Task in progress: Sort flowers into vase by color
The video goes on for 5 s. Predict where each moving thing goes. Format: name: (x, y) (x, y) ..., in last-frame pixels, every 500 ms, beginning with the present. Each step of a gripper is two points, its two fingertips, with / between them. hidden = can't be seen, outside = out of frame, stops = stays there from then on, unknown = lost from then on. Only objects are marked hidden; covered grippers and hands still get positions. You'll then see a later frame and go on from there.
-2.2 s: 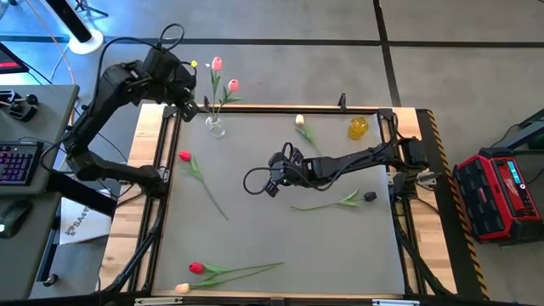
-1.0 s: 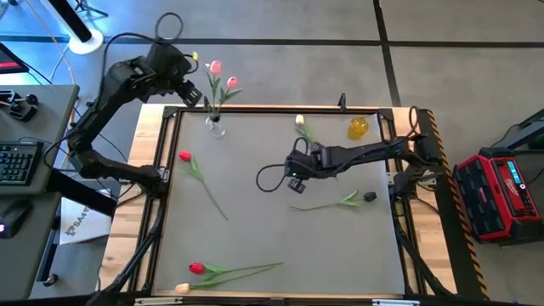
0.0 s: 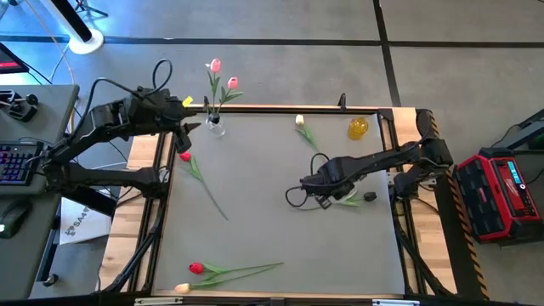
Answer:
black tulip: (342, 202) (342, 202) (342, 202) (342, 202) (342, 202) (342, 202) (342, 202) (342, 202) (341, 202) (338, 205) (327, 205)
robot's left gripper: (196, 114)/(200, 123) (201, 113)/(205, 122) (206, 122)/(209, 131) (216, 131)/(218, 140) (234, 124)/(236, 133) (244, 126)/(245, 135) (240, 122)/(240, 133) (236, 122)/(237, 132) (237, 123)/(238, 130) (241, 130)/(243, 134) (242, 140)/(243, 144)
robot's right gripper: (341, 191)/(342, 190) (342, 203)/(343, 203) (332, 217)/(337, 218) (340, 208)/(351, 210) (345, 195)/(356, 198) (334, 191)/(344, 197) (344, 197)/(353, 190) (371, 207)/(371, 196) (362, 207)/(363, 197) (353, 207)/(354, 198) (346, 221)/(346, 220)

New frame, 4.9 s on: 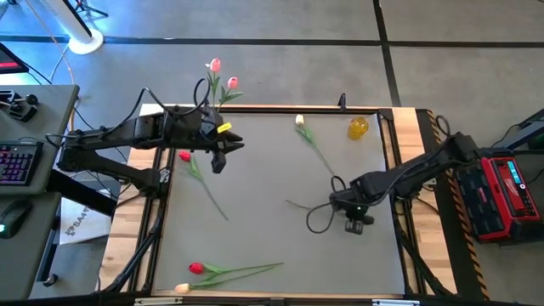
black tulip: (335, 211) (295, 183) (280, 174) (275, 169) (275, 166) (272, 167) (255, 138) (212, 93) (201, 81) (203, 81) (209, 84)
robot's left gripper: (242, 139)/(243, 143) (242, 142)/(243, 147) (250, 150)/(250, 158) (266, 155)/(265, 166) (266, 153)/(265, 158) (263, 160)/(263, 160) (257, 147)/(257, 147) (212, 94)/(212, 94) (207, 83)/(207, 83) (203, 82)/(203, 82) (213, 88)/(213, 88)
robot's right gripper: (351, 218)/(351, 218) (304, 199)/(304, 199) (287, 183)/(287, 183) (281, 175)/(281, 175) (281, 174)/(281, 174) (281, 168)/(281, 167) (301, 134)/(300, 130) (293, 148)/(293, 142) (293, 152)/(293, 146) (295, 153)/(297, 147) (296, 148)/(298, 143)

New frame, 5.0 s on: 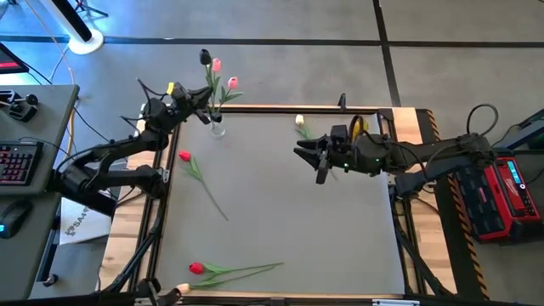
white tulip: (313, 143) (313, 143) (313, 143) (313, 143) (313, 143) (312, 145) (314, 123) (331, 79) (352, 72) (363, 73) (360, 76)
robot's left gripper: (213, 88)/(213, 88) (212, 98)/(212, 98) (208, 97)/(212, 99) (203, 100)/(210, 104) (194, 98)/(202, 103) (199, 111)/(206, 118) (204, 119)/(210, 126) (213, 130)/(217, 136) (215, 136)/(219, 142) (220, 137)/(224, 142) (226, 140)/(230, 146)
robot's right gripper: (296, 148)/(298, 143) (300, 144)/(304, 139) (312, 142)/(319, 139) (314, 138)/(322, 135) (309, 145)/(316, 142) (311, 147)/(312, 147) (314, 127)/(314, 127) (332, 82)/(332, 82) (350, 78)/(350, 78) (361, 81)/(361, 81) (358, 83)/(358, 83)

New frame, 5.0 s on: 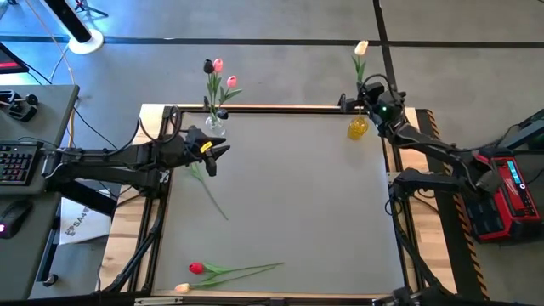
white tulip: (360, 76) (362, 90) (362, 96) stops
red tulip: (200, 178) (200, 178) (200, 178) (200, 178) (200, 178) (210, 176) (255, 166) (280, 157) (291, 153) (292, 154) (320, 139)
robot's left gripper: (226, 140)/(230, 146) (225, 144)/(229, 149) (222, 155)/(227, 158) (206, 170)/(212, 169) (199, 181)/(206, 180) (204, 182)/(205, 182) (258, 175)/(258, 175) (280, 163)/(280, 163) (289, 159)/(289, 159) (289, 160)/(289, 161) (286, 156)/(286, 161)
robot's right gripper: (358, 83)/(358, 83) (358, 95)/(359, 95) (361, 98)/(366, 97) (358, 105)/(363, 103) (347, 118)/(351, 116) (341, 128)/(344, 125) (329, 147)/(330, 143) (308, 158)/(309, 154) (289, 159)/(291, 149) (288, 158)/(288, 156) (319, 138)/(320, 138)

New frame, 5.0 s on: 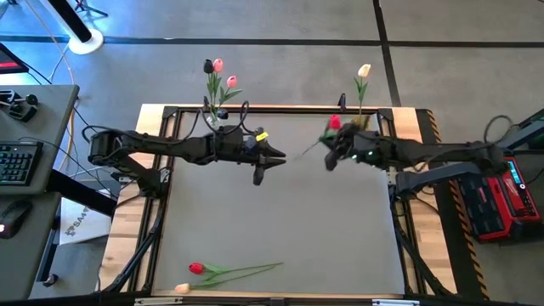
red tulip: (320, 139) (358, 117) (380, 102) (373, 104) (370, 100) (370, 95) (373, 93) stops
robot's left gripper: (286, 156)/(286, 161) (281, 147)/(281, 152) (279, 151)/(280, 155) (268, 145)/(269, 149) (245, 148)/(247, 152) (232, 187)/(233, 191) (217, 223)/(217, 226) (223, 255)/(223, 257) (223, 269)/(223, 271) (234, 272)/(234, 274) (225, 272)/(225, 275)
robot's right gripper: (319, 138)/(320, 138) (352, 120)/(352, 120) (382, 101)/(382, 101) (370, 108)/(371, 107) (364, 102)/(378, 100) (357, 96)/(368, 92) (315, 149)/(317, 139) (293, 184)/(295, 174) (298, 197)/(301, 188) (297, 212)/(301, 205) (297, 239)/(302, 232)

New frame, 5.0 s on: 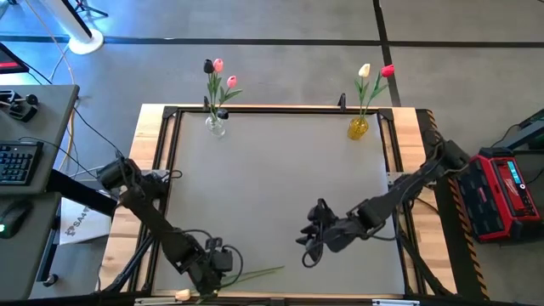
red tulip: (230, 275) (230, 275) (230, 273) (242, 253) (266, 223) (277, 212) (277, 197) (292, 164) (321, 126) (353, 95) (365, 88)
robot's left gripper: (225, 272)/(225, 275) (225, 271)/(225, 277) (227, 272)/(226, 277) (236, 252)/(236, 252) (263, 214)/(263, 214) (275, 205)/(275, 206) (276, 199)/(276, 199) (275, 182)/(275, 182) (262, 172)/(262, 173) (255, 174)/(255, 174) (252, 166)/(252, 167)
robot's right gripper: (297, 239)/(302, 232) (297, 243)/(301, 236) (297, 243)/(301, 235) (291, 237)/(296, 231) (277, 229)/(280, 223) (277, 211)/(280, 205) (277, 202)/(277, 200) (286, 173)/(286, 173) (317, 120)/(317, 120) (344, 92)/(344, 92) (362, 84)/(362, 84)

